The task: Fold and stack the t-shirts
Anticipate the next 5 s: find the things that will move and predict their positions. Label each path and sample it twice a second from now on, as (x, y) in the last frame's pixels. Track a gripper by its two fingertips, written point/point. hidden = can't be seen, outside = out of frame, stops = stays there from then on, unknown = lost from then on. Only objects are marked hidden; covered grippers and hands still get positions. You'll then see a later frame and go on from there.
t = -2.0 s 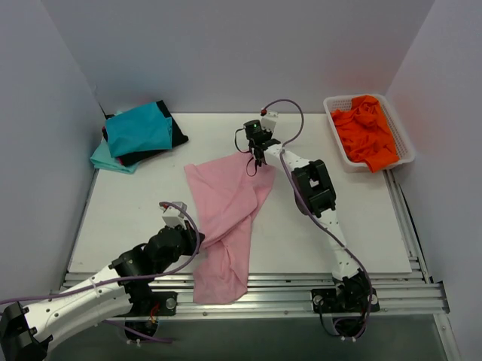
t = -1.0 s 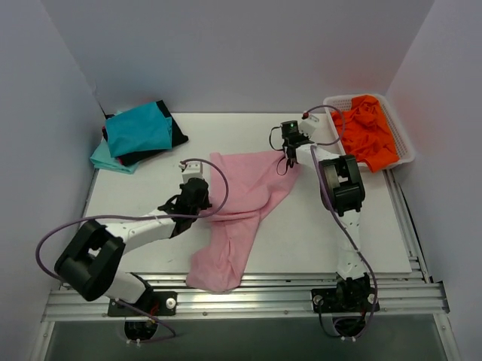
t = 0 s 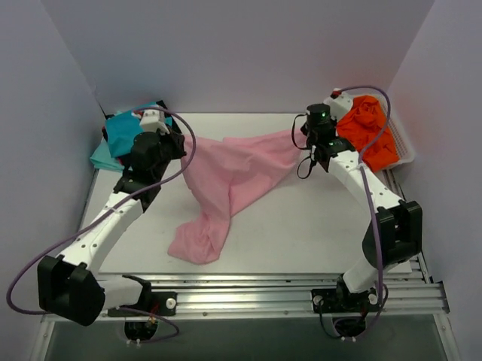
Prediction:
pink t-shirt: (230, 183) (241, 166) (274, 207) (259, 196) (251, 185) stops
left gripper: (182, 136)/(185, 136) (150, 139)/(153, 141) (126, 158)/(132, 159) (164, 142)/(184, 141) (172, 122)/(205, 121) (202, 171)/(236, 182) (198, 204)/(236, 212) (177, 241)/(212, 240) (180, 252)/(209, 249) (185, 253)/(210, 252) (189, 253)/(207, 252)
right gripper: (303, 130)/(305, 129) (359, 109)/(361, 110) (403, 119)/(408, 119) (325, 136)/(351, 135) (296, 122)/(331, 134) (272, 141)/(315, 153) (309, 165)/(349, 191) (325, 194)/(365, 218) (321, 193)/(353, 217) (328, 193)/(357, 217) (327, 201)/(354, 224)

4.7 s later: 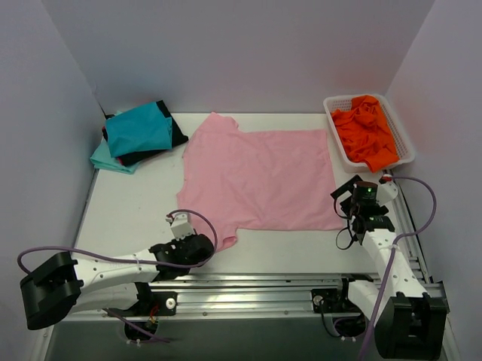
pink t-shirt: (252, 182) (251, 182) (250, 182) (250, 182) (249, 183) (249, 182) (249, 178) (251, 172) (254, 168) (257, 165) (259, 165)
left gripper: (188, 253)/(210, 252) (191, 253)/(205, 252) (193, 253)/(200, 253) (194, 250)/(198, 250) (193, 247)/(196, 247) (192, 242)/(195, 242) (191, 225)/(194, 225) (194, 200)/(197, 200) (195, 177)/(198, 177) (188, 163)/(201, 160) (182, 169)/(204, 164)
right gripper: (331, 195)/(359, 218) (323, 206)/(349, 230) (318, 212)/(343, 236) (323, 216)/(341, 233) (328, 220)/(338, 230) (328, 218)/(333, 223) (328, 205)/(330, 208) (323, 188)/(325, 190) (320, 171)/(322, 172) (314, 155)/(329, 172) (310, 155)/(334, 182)

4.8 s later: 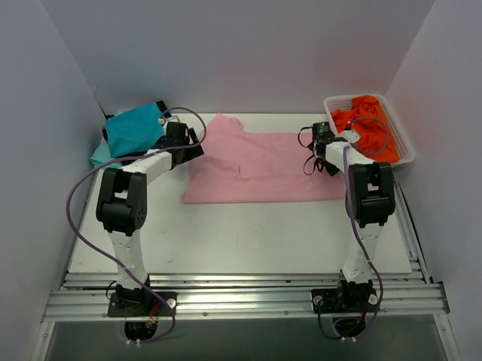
pink t-shirt: (259, 165) (259, 165) (259, 165) (259, 165) (258, 164) (257, 164) (256, 163) (253, 172) (252, 191) (252, 199) (252, 199)
left gripper: (182, 159)/(203, 153) (184, 186)/(207, 180) (186, 208)/(210, 201) (187, 204)/(206, 200) (189, 203)/(199, 201) (190, 202)/(193, 202) (189, 202)/(192, 202) (190, 210)/(193, 210) (187, 229)/(195, 227) (175, 240)/(196, 232) (163, 187)/(201, 181)
right gripper: (309, 147)/(333, 174) (312, 167)/(335, 194) (314, 186)/(336, 212) (316, 194)/(340, 221) (317, 193)/(340, 218) (318, 192)/(337, 213) (319, 193)/(324, 199) (317, 203)/(320, 206) (315, 217)/(325, 225) (309, 209)/(339, 231) (293, 187)/(334, 204)

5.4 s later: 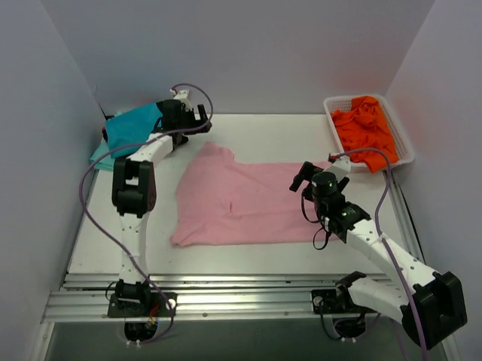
left gripper: (179, 131)/(210, 128) (192, 141)/(217, 138) (199, 148)/(213, 145) (204, 150)/(212, 148) (206, 152)/(210, 150) (205, 153)/(209, 152) (198, 155)/(202, 154) stops
right gripper: (291, 189)/(332, 200) (300, 184)/(340, 197) (300, 187)/(340, 199) (303, 176)/(340, 191) (307, 153)/(333, 172) (307, 147)/(329, 167) (308, 151)/(323, 166) (307, 152)/(316, 162) (307, 154)/(311, 159) stops

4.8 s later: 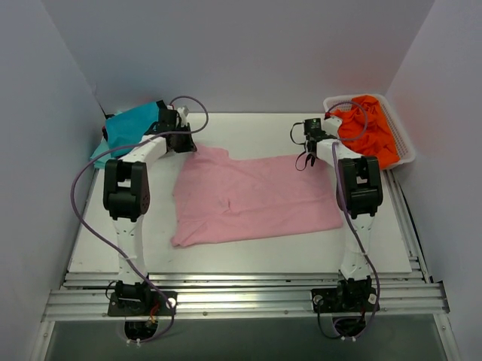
pink t-shirt: (251, 196) (253, 199) (255, 201) (256, 207) (256, 210) (255, 210) (238, 213) (226, 215) stops
left gripper: (194, 151)/(197, 150) (198, 166)/(201, 165) (203, 181)/(206, 180) (173, 201)/(199, 199) (174, 209)/(205, 206) (188, 193)/(193, 191) (198, 165)/(201, 163) (203, 147)/(208, 144) (200, 149)/(210, 147) (197, 152)/(211, 149) (193, 155)/(213, 151)
right gripper: (307, 153)/(310, 155) (313, 160)/(316, 162) (319, 167)/(322, 169) (315, 168)/(341, 184) (284, 170)/(319, 185) (280, 180)/(285, 183) (263, 211)/(266, 213) (250, 226)/(254, 228) (244, 211)/(254, 212) (238, 195)/(253, 196) (233, 180)/(253, 180)

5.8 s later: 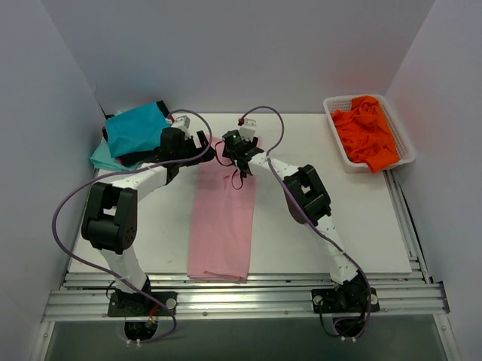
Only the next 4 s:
pink t-shirt: (224, 211) (223, 211) (222, 212) (221, 213) (220, 213) (219, 214) (218, 215) stops
left gripper: (188, 159)/(215, 155) (185, 159)/(212, 154) (182, 159)/(209, 154) (179, 159)/(206, 154) (176, 160)/(203, 153) (173, 160)/(199, 153) (170, 160)/(196, 152) (158, 164)/(183, 151) (160, 165)/(186, 151)
right gripper: (224, 154)/(252, 153) (219, 155)/(248, 154) (215, 157)/(243, 155) (210, 158)/(238, 156) (206, 159)/(233, 157) (201, 161)/(228, 158) (197, 162)/(224, 159) (177, 171)/(199, 178) (204, 150)/(226, 158)

